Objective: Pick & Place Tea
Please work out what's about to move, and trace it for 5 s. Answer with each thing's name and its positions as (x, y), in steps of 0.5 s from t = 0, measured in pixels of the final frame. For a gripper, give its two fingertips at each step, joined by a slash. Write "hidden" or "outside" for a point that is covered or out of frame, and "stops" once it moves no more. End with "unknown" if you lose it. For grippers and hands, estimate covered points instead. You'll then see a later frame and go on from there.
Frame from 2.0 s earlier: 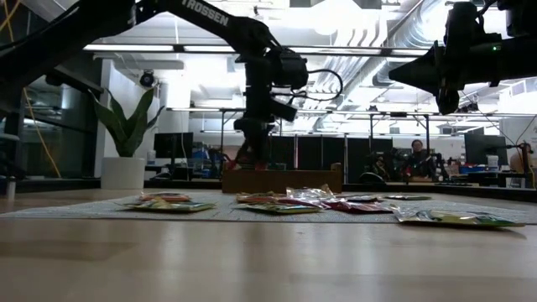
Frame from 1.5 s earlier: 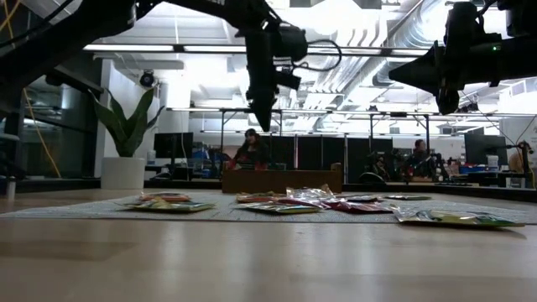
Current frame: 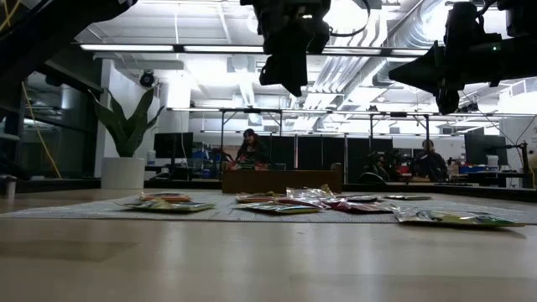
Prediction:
red foil tea packet: (310, 195) (310, 195) (310, 195) (310, 195) (310, 195) (310, 195) (310, 195) (310, 195) (310, 195) (318, 197) (324, 199)
red foil tea packet: (359, 206) (359, 206) (359, 206) (359, 206) (359, 206) (359, 206) (359, 206) (359, 206) (359, 206) (366, 207) (371, 208)
robot's left gripper: (298, 95)/(304, 85) (316, 80)/(323, 69) (317, 103)/(326, 89) (312, 144)/(325, 131) (297, 168)/(312, 157) (285, 187)/(305, 175) (285, 194)/(312, 180) (287, 193)/(315, 178) (289, 193)/(317, 177) (293, 203)/(322, 188) (303, 210)/(331, 195)

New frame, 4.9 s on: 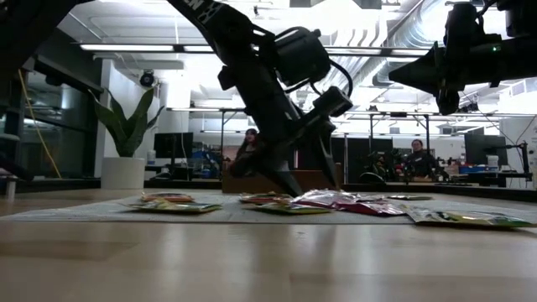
red foil tea packet: (324, 199) (327, 199) (328, 195) (320, 155) (308, 109) (305, 85) (305, 93) (281, 115) (253, 145) (247, 151) (245, 158)
red foil tea packet: (371, 208) (380, 209) stops
robot's left gripper: (303, 210)/(333, 193) (313, 207)/(316, 205) (315, 199)/(316, 199) (317, 126)/(317, 126) (305, 93)/(305, 93) (295, 82)/(295, 82) (297, 89)/(297, 89) (273, 111)/(273, 111) (244, 138)/(244, 138) (240, 146)/(240, 146) (240, 159)/(240, 159)

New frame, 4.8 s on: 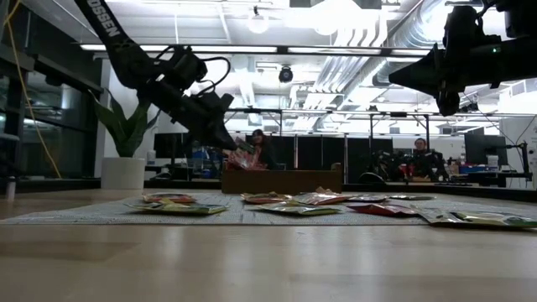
red foil tea packet: (243, 155) (248, 162) (248, 163) stops
robot's left gripper: (238, 149)/(238, 149) (241, 159)/(241, 159) (240, 160)/(244, 156) (255, 134)/(262, 125) (258, 95)/(264, 83) (258, 61)/(265, 46) (252, 52)/(261, 37) (233, 42)/(243, 27) (247, 73)/(254, 55) (317, 102)/(317, 101) (369, 132)/(369, 132)
robot's right gripper: (389, 77)/(389, 77) (389, 77)/(389, 77) (389, 77)/(389, 77) (389, 77)/(389, 77) (389, 77)/(389, 77) (389, 77)/(389, 77) (389, 73)/(389, 73) (407, 47)/(405, 51) (404, 64)/(400, 78) (422, 99)/(420, 111) (428, 117)/(430, 127)

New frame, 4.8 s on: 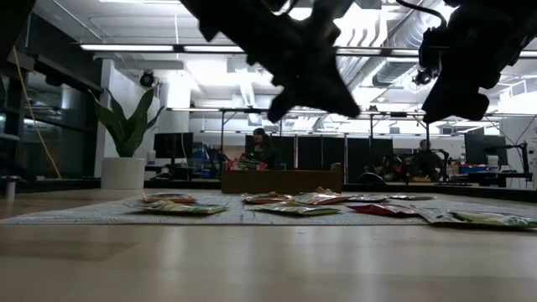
robot's left gripper: (362, 113)/(362, 113) (377, 152)/(377, 152) (381, 180)/(381, 180) (391, 192)/(391, 192) (382, 198)/(382, 198) (371, 245)/(371, 245) stops
robot's right gripper: (423, 110)/(424, 122) (434, 123)/(436, 133) (434, 124)/(435, 134) (436, 128)/(438, 137) (433, 127)/(435, 135) (421, 114)/(424, 128) (426, 135)/(429, 165) (426, 151)/(426, 179) (399, 182)/(398, 206) (394, 190)/(391, 212) (404, 198)/(402, 209)

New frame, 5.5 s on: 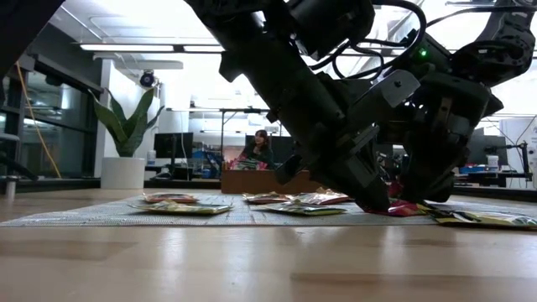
red foil tea packet: (393, 208) (391, 207) (389, 186) (388, 162) (386, 137) (384, 81) (360, 72) (333, 69) (325, 67) (322, 66) (318, 65)
robot's left gripper: (370, 247)/(370, 247) (385, 221)/(391, 221) (338, 193)/(352, 191) (278, 118)/(287, 118) (232, 90)/(241, 87) (247, 79)/(256, 67) (290, 38)/(296, 22) (305, 41)/(312, 26) (311, 44)/(318, 30) (318, 47)/(325, 34) (318, 47)/(325, 34)
robot's right gripper: (403, 201)/(403, 202) (398, 200)/(398, 200) (398, 199)/(398, 199) (387, 179)/(387, 179) (389, 127)/(389, 127) (398, 67)/(398, 67) (369, 60)/(369, 60) (335, 56)/(335, 56) (330, 54)/(330, 54) (327, 53)/(327, 53) (324, 52)/(324, 52)

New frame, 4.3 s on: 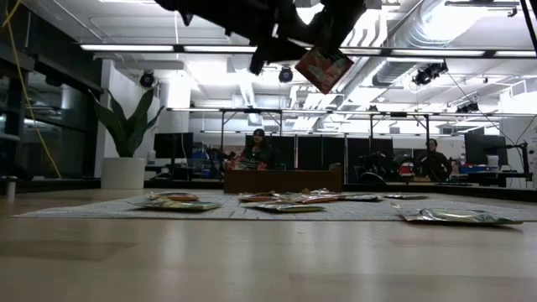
red foil tea packet: (324, 67) (319, 65) (317, 65) (317, 64) (313, 69) (300, 79) (270, 79) (245, 107) (251, 146) (248, 152) (246, 158)
robot's left gripper: (317, 53)/(323, 40) (319, 47)/(325, 33) (318, 48)/(324, 35) (320, 46)/(320, 45) (318, 50)/(318, 50) (302, 69)/(302, 69) (263, 65)/(263, 65) (245, 96)/(245, 96) (249, 131)/(249, 131) (248, 140)/(248, 140) (245, 145)/(245, 145)
robot's right gripper: (329, 53)/(329, 53) (325, 52)/(325, 52) (323, 52)/(323, 52) (323, 52)/(323, 52) (330, 40)/(328, 44) (369, 27)/(362, 42) (396, 61)/(392, 77) (382, 55)/(381, 71) (378, 52)/(378, 69) stops

